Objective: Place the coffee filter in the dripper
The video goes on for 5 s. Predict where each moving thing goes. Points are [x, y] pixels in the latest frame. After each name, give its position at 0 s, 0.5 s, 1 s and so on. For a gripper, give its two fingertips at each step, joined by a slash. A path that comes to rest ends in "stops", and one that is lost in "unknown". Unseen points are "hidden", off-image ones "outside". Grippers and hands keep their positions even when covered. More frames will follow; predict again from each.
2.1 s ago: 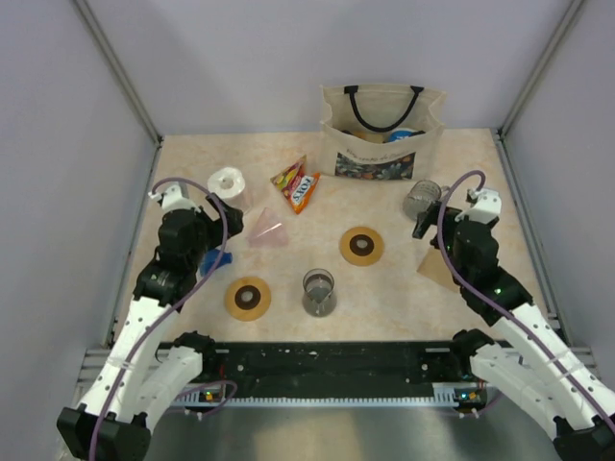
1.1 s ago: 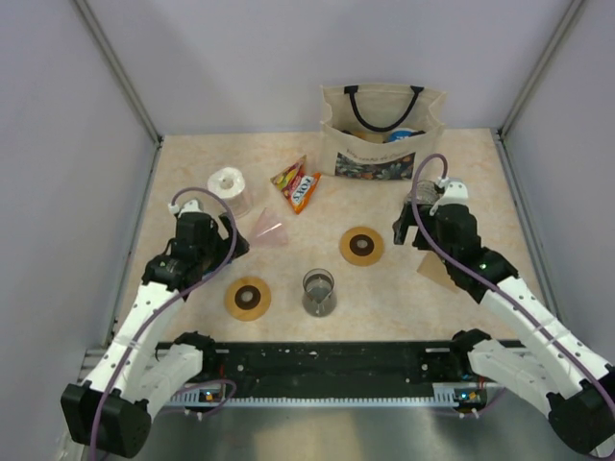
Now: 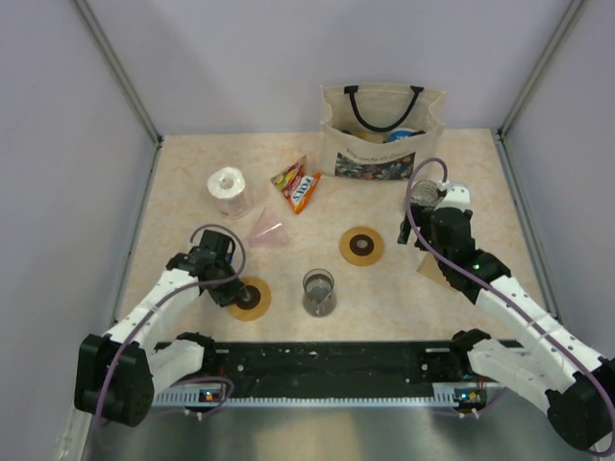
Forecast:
wooden ring holder: [248, 299] [250, 289] [256, 268] [282, 243] [320, 216] [323, 222] [323, 227] [319, 229] [335, 215] [342, 226] [326, 260]
robot's left gripper: [237, 301]/[245, 296] [240, 299]/[240, 298] [239, 278]/[239, 278] [282, 212]/[282, 212] [319, 207]/[319, 207] [325, 218]/[325, 218] [325, 221]/[325, 221] [327, 220]/[322, 223] [326, 190]/[321, 201] [227, 200]/[259, 188] [212, 225]/[244, 211]
robot's right gripper: [403, 224]/[438, 228] [405, 225]/[439, 229] [401, 223]/[435, 226] [372, 230]/[400, 224] [355, 242]/[365, 216] [344, 223]/[345, 197] [337, 228]/[331, 206] [335, 220]/[335, 219] [356, 216]/[357, 215] [366, 218]/[367, 217] [341, 261]/[342, 262]

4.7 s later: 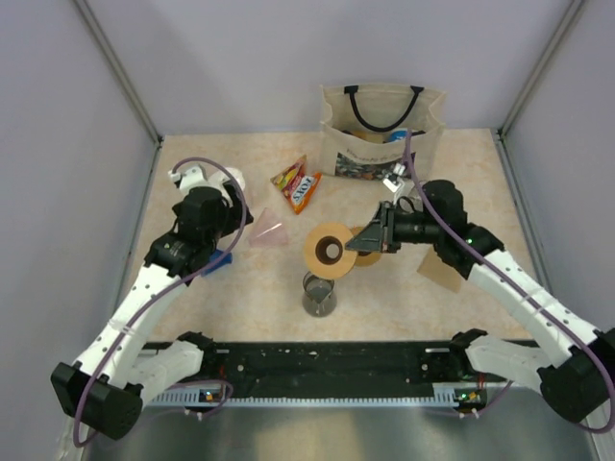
wooden ring holder: [331, 251] [322, 269] [321, 276] [320, 279] stops
robot's left gripper: [212, 221]/[245, 207] [214, 227]/[246, 213] [219, 229]/[251, 217] [222, 231]/[254, 219] [222, 232]/[254, 220] [222, 233]/[254, 220] [220, 234]/[252, 222] [209, 243]/[241, 228] [219, 243]/[251, 230] [249, 212]/[278, 204] [251, 223]/[272, 220]
robot's right gripper: [347, 245]/[348, 245] [339, 263]/[339, 263] [338, 272]/[338, 272] [336, 274]/[336, 274] [336, 278]/[337, 279] [336, 278]/[339, 284] [337, 263]/[350, 275] [382, 228]/[409, 235] [427, 224]/[461, 236] [424, 226]/[459, 237] [421, 227]/[455, 237]

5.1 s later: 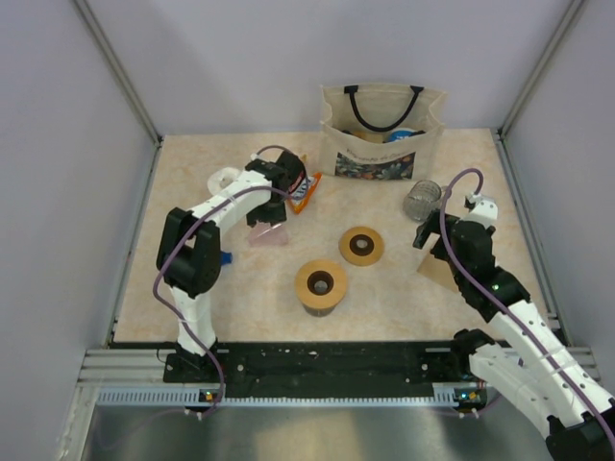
wooden ring holder: [321, 283] [321, 283] [321, 283] [321, 283] [321, 283] [321, 283] [321, 283] [322, 285] [323, 287] [327, 286] [334, 285]
glass carafe: [319, 293] [319, 293] [319, 293] [319, 293] [319, 293] [319, 293] [319, 293] [320, 294] [321, 295] [325, 296] [332, 294]
clear pink cone dripper: [268, 230] [272, 228] [283, 220] [297, 223] [311, 244] [311, 258] [312, 266] [314, 269] [318, 273] [324, 276] [332, 274]
robot's left gripper: [252, 225]/[269, 224] [255, 226]/[256, 226] [263, 222]/[264, 222] [287, 215]/[288, 215] [304, 242]/[305, 242] [302, 257]/[303, 257] [304, 263]/[305, 263] [304, 266]/[305, 266] [309, 269]/[309, 269] [313, 269]/[313, 270] [319, 268]/[320, 269]

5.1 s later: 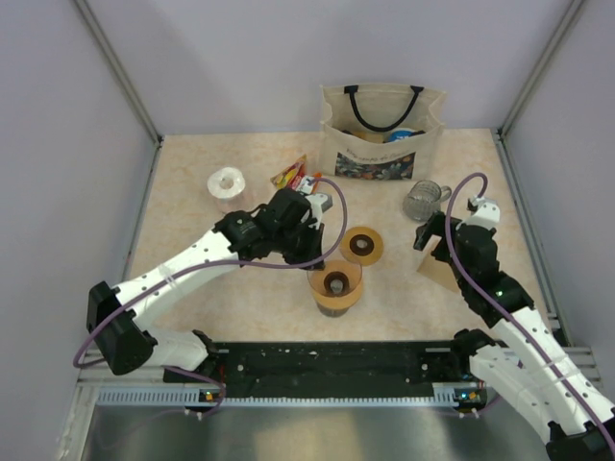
robot's left gripper: [321, 268]/[322, 268] [324, 268]/[324, 268] [325, 268]/[325, 268] [326, 267]/[326, 267] [319, 267]/[325, 269] [302, 273]/[319, 281] [303, 269]/[325, 280] [303, 261]/[333, 277] [279, 216]/[315, 228] [250, 197]/[283, 193] [246, 191]/[274, 188]
robot's right gripper: [420, 228]/[454, 237] [422, 228]/[456, 237] [423, 227]/[456, 237] [423, 227]/[457, 237] [424, 227]/[457, 237] [424, 226]/[457, 237] [424, 226]/[457, 237] [424, 226]/[458, 237] [429, 230]/[463, 243] [455, 237]/[483, 259] [442, 258]/[466, 281]

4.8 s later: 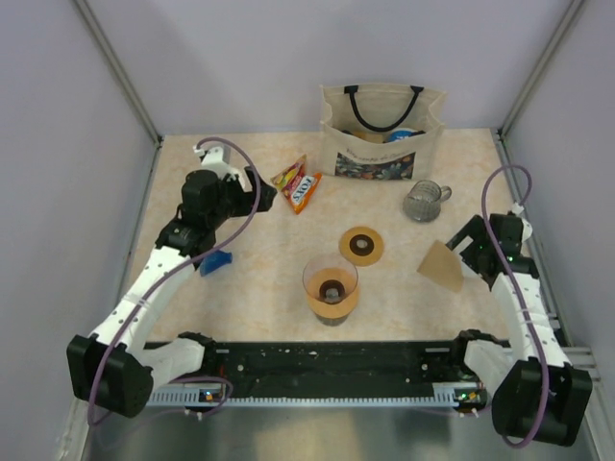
brown paper coffee filter: [442, 266] [441, 265] [438, 263] [435, 259] [434, 257] [434, 257] [433, 257] [433, 257] [430, 258] [430, 255] [420, 228]
robot's left gripper: [245, 194]/[275, 190] [248, 189]/[275, 186] [249, 191]/[275, 188] [248, 191]/[274, 188] [249, 191]/[275, 188] [248, 191]/[274, 188] [247, 191]/[273, 188] [248, 191]/[274, 188] [249, 191]/[274, 188] [249, 191]/[274, 189] [261, 195]/[283, 194]
robot's right gripper: [452, 244]/[478, 268] [441, 263]/[465, 286] [434, 259]/[458, 279] [433, 253]/[454, 271] [440, 225]/[465, 238] [433, 234]/[452, 240] [432, 238]/[445, 242] [433, 240]/[443, 243] [435, 240]/[440, 242] [438, 237]/[438, 237] [424, 209]/[424, 209]

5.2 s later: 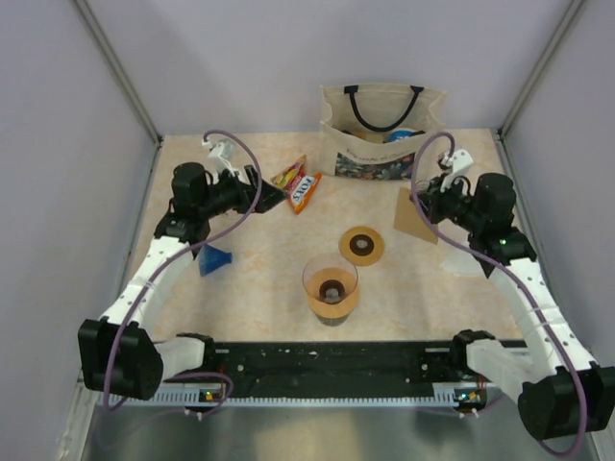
brown paper coffee filter: [415, 215] [365, 181] [332, 203] [303, 222] [302, 222] [304, 221] [305, 218] [298, 209] [275, 196] [281, 188] [285, 181]
robot's left gripper: [266, 193]/[287, 193] [287, 193]/[304, 195] [282, 196]/[304, 193] [278, 212]/[303, 208] [275, 218]/[300, 215] [284, 229]/[305, 228] [296, 226]/[305, 226] [289, 216]/[289, 216] [266, 205]/[266, 205] [267, 194]/[267, 194] [276, 187]/[276, 187]
robot's right gripper: [410, 195]/[411, 195] [360, 174]/[360, 174] [314, 213]/[314, 213] [297, 224]/[297, 224] [295, 228]/[295, 228] [296, 230]/[296, 230] [298, 233]/[298, 233] [304, 233]/[303, 233] [296, 219]/[296, 180] [291, 165]/[323, 154] [288, 182]/[316, 178]

